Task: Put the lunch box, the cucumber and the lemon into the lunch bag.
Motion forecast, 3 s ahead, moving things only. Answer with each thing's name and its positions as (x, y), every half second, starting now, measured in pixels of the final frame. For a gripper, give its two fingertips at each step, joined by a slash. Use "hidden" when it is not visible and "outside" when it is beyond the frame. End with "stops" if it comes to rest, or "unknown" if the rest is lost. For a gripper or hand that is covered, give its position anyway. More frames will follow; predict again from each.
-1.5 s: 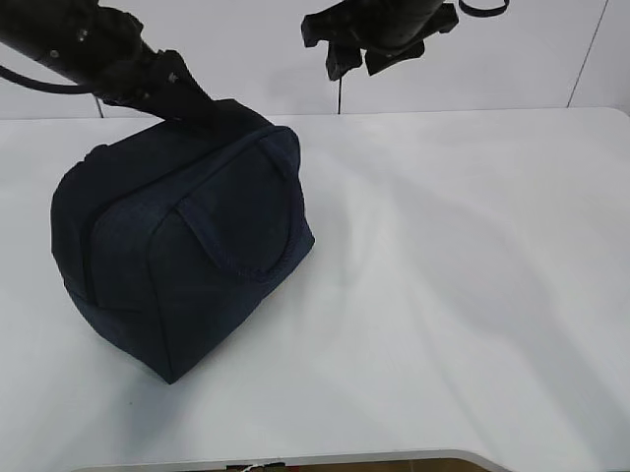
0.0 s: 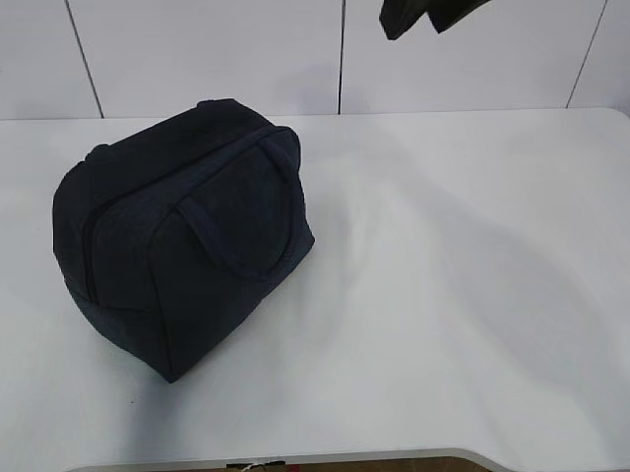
robot's right gripper: (392, 30)/(434, 22) (524, 73)/(567, 56) outside outside stops

